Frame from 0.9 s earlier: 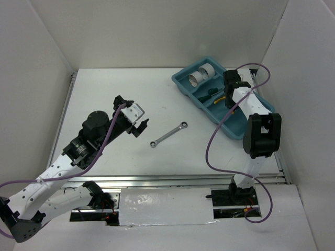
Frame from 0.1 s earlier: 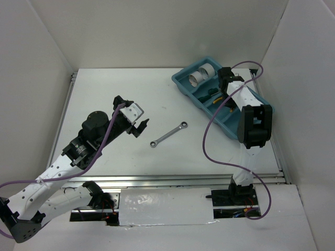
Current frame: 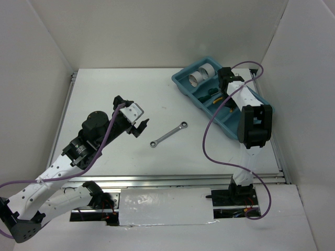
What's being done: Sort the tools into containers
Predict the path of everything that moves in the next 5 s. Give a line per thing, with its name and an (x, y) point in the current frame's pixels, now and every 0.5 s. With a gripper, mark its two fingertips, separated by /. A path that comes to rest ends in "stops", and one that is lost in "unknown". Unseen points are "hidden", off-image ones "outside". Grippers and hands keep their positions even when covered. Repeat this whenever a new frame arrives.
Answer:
silver ratchet wrench: (169, 134) (169, 134) (169, 134) (169, 134) (169, 134) (168, 134) (167, 135) (172, 125) (174, 124) (175, 124) (178, 127)
yellow-handled pliers: (226, 101) (223, 102) (223, 107) (223, 109) (223, 109) (223, 109) hidden hidden hidden hidden hidden
robot's left gripper: (134, 102)/(149, 118) (134, 102)/(149, 118) (134, 102)/(149, 118) (154, 117)/(161, 126) (166, 129)/(172, 136) (166, 133)/(169, 138) (165, 134)/(167, 137) (170, 123)/(173, 125) (172, 124)/(175, 126) (174, 124)/(176, 126) (178, 126)/(180, 128)
robot's right gripper: (233, 108)/(235, 108) (229, 108)/(231, 108) (219, 108)/(230, 108) (228, 82)/(238, 83) (227, 104)/(236, 105) (223, 109)/(231, 110) (204, 117)/(212, 117) (193, 116)/(202, 121) (181, 121)/(188, 129) (180, 113)/(184, 119) (181, 117)/(182, 117)

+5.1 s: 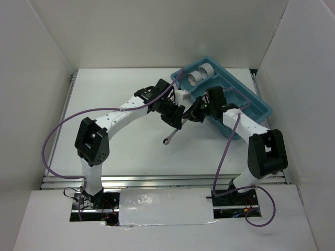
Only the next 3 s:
silver ratchet wrench: (179, 127) (221, 104) (251, 114) (242, 119) (241, 122) stops
robot's left gripper: (177, 125)/(181, 128) (164, 110)/(174, 117) (164, 114)/(175, 121) (165, 115)/(175, 122) (164, 115)/(175, 122) (143, 101)/(156, 106) (98, 122)/(115, 128)
robot's right gripper: (183, 116)/(183, 117) (224, 94)/(225, 95) (259, 100)/(260, 101) (247, 107)/(248, 108) (239, 111)/(252, 116) (238, 93)/(254, 97) (234, 123)/(254, 121)

